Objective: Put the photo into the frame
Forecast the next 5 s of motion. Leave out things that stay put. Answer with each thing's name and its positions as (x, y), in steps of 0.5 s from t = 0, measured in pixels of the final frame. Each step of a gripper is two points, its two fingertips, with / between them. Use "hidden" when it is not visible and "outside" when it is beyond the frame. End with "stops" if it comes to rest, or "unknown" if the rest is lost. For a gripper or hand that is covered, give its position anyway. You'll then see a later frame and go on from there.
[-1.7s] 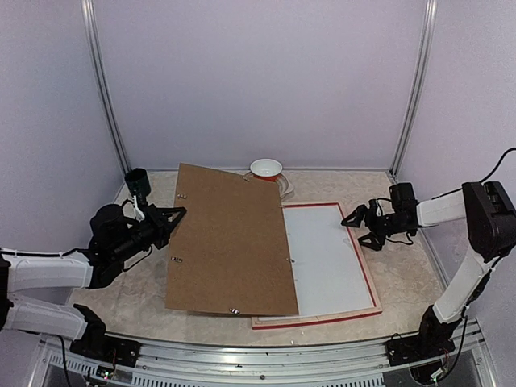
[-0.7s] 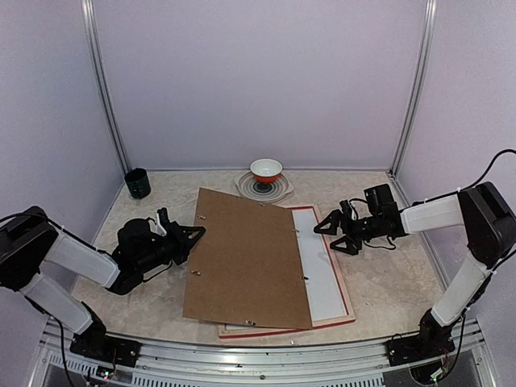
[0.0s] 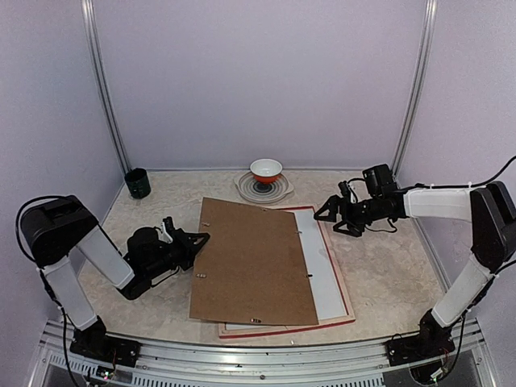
brown backing board: (252, 257) (254, 256) (256, 254) (259, 250) (259, 251) (257, 255) stops
robot's left gripper: (208, 236)/(208, 236) (211, 237)/(211, 236) (213, 236)/(214, 235) (217, 225)/(217, 224) (215, 234)/(217, 230) (209, 245)/(215, 238) (209, 250)/(216, 242) stops
robot's right gripper: (315, 217)/(333, 229) (303, 235)/(322, 240) (299, 247)/(318, 251) (298, 259)/(319, 262) (298, 270)/(319, 274) (295, 267)/(317, 271) (289, 259)/(311, 263) (290, 255)/(313, 259) (294, 263)/(317, 267) (290, 262)/(313, 266) (287, 261)/(310, 265)

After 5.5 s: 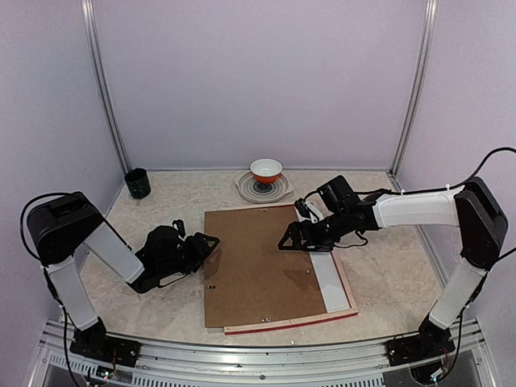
robot's left gripper: (209, 252)/(218, 240) (209, 252)/(218, 240) (209, 252)/(218, 240) (209, 253)/(218, 241) (210, 254)/(219, 242) (211, 254)/(220, 242) (211, 254)/(220, 242) (211, 254)/(220, 242) (201, 244)/(214, 232) (204, 246)/(220, 234) (203, 249)/(220, 237)
robot's right gripper: (280, 247)/(303, 249) (280, 223)/(304, 226) (278, 227)/(302, 230) (276, 222)/(301, 224) (274, 217)/(298, 220) (273, 218)/(297, 221) (275, 219)/(299, 221) (275, 220)/(299, 223) (290, 208)/(315, 211) (325, 227)/(350, 232) (322, 228)/(346, 233)

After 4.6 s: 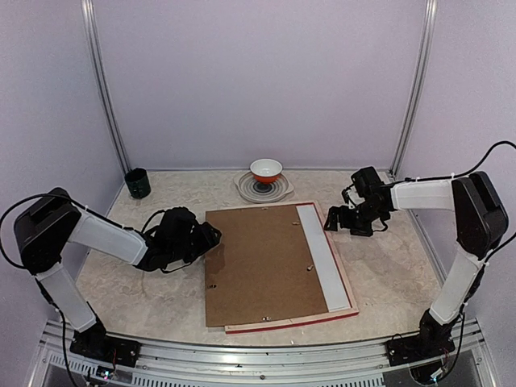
brown backing board: (259, 258) (259, 258) (259, 258) (267, 257) (273, 255) (273, 255) (272, 253) (272, 254) (273, 255) (278, 258) (279, 260)
robot's left gripper: (204, 246)/(220, 234) (203, 249)/(220, 238) (206, 258)/(224, 247) (216, 256)/(235, 246) (223, 255)/(242, 246) (221, 254)/(242, 247) (221, 252)/(243, 248) (221, 253)/(244, 249) (221, 255)/(244, 251) (223, 254)/(245, 247) (218, 253)/(240, 246)
robot's right gripper: (325, 228)/(350, 232) (322, 229)/(346, 233) (318, 229)/(342, 235) (314, 234)/(337, 240) (311, 232)/(332, 240) (311, 231)/(330, 240) (311, 231)/(330, 240) stops

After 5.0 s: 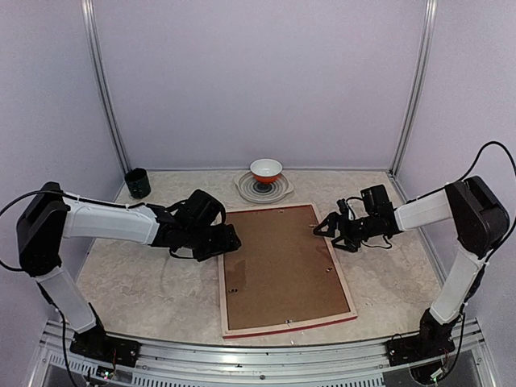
robot's left gripper: (217, 252)/(240, 244) (229, 233)/(252, 226) (252, 224)/(273, 219) (253, 235)/(273, 231) (261, 238)/(274, 237) (260, 242)/(267, 241) stops
robot's right gripper: (314, 232)/(331, 244) (317, 207)/(336, 215) (299, 210)/(318, 214) (291, 222)/(312, 224) (288, 223)/(310, 224) (291, 214)/(312, 213) (292, 228)/(308, 227) (298, 229)/(314, 227) stops

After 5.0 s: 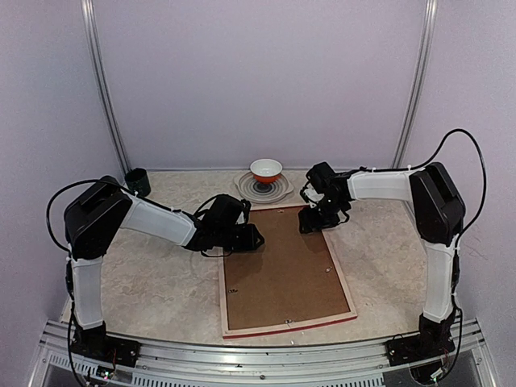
robot's left gripper: (257, 243)/(263, 242) (258, 244)/(265, 243) (257, 246)/(258, 246) (236, 231)/(250, 230) (211, 248)/(226, 246) (214, 257)/(228, 256) (215, 258)/(229, 256) stops
robot's right gripper: (301, 232)/(317, 228) (301, 232)/(317, 226) (301, 229)/(318, 224) (299, 229)/(316, 223) (301, 221)/(322, 211) (314, 222)/(336, 213) (313, 221)/(331, 215) (313, 224)/(330, 218) (316, 226)/(333, 222) stops

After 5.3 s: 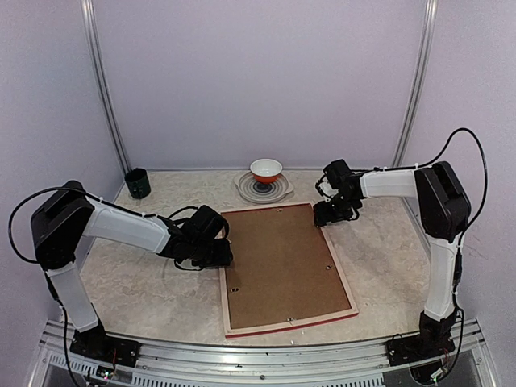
robot's right gripper: (317, 223)/(333, 219) (316, 223)/(332, 220) (320, 223)/(331, 220) (320, 222)/(337, 216) (319, 215)/(337, 209) (320, 229)/(336, 223) (323, 225)/(331, 222) (322, 232)/(344, 226) (337, 262)/(360, 258) (329, 264)/(350, 262) (335, 267)/(355, 265)

